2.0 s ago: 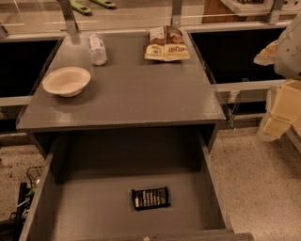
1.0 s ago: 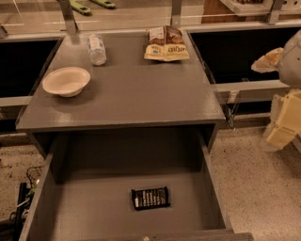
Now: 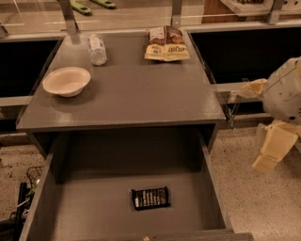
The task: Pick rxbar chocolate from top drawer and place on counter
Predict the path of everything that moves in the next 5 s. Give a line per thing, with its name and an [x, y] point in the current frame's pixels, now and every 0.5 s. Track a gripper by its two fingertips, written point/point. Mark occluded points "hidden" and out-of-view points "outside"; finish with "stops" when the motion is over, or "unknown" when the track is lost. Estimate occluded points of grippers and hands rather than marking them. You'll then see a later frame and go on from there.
robot gripper with yellow fingers: [238, 93]/[257, 170] [225, 104]/[242, 179] [213, 116]/[226, 188] [204, 124]/[216, 194] [203, 125]/[215, 195] [188, 134]/[201, 203] [172, 141]/[187, 208] [163, 146]/[179, 212] [159, 149]/[175, 215] [157, 146]/[169, 207] [156, 149]/[166, 209]

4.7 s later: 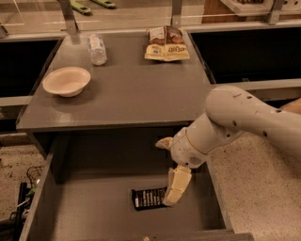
robot gripper with yellow fingers: [156, 145]/[167, 204] [156, 152]/[166, 211] [156, 154]/[164, 215] [155, 155]/[162, 217] [155, 155]/[161, 218] [153, 160]/[157, 222] [151, 165]/[156, 223] [150, 168]/[156, 224] [149, 171]/[156, 227] [148, 175]/[153, 223] [146, 184]/[150, 216]

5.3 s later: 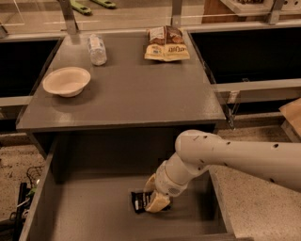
black rxbar chocolate bar: [151, 201] [151, 203] [151, 205] [155, 201] [159, 191] [166, 176] [173, 157] [173, 141] [174, 125] [173, 111] [169, 101]
robot gripper with yellow fingers: [145, 190]/[149, 210] [145, 192]/[149, 212] [145, 193]/[149, 214] [149, 190]/[152, 208] [153, 181]/[156, 199] [159, 166]/[163, 184] [166, 147]/[169, 164] [167, 132]/[170, 147] [167, 116]/[171, 131] [166, 102]/[170, 117] [161, 92]/[165, 106]

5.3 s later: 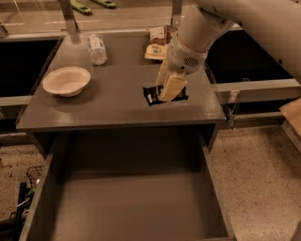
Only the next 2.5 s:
black rxbar chocolate bar: [166, 94] [162, 96] [157, 97] [157, 100] [157, 102] [157, 104]
robot gripper with yellow fingers: [158, 86]/[162, 99] [154, 87]/[159, 101] [150, 89]/[155, 102] [150, 91]/[155, 105] [150, 93]/[155, 107] [150, 94]/[155, 108]

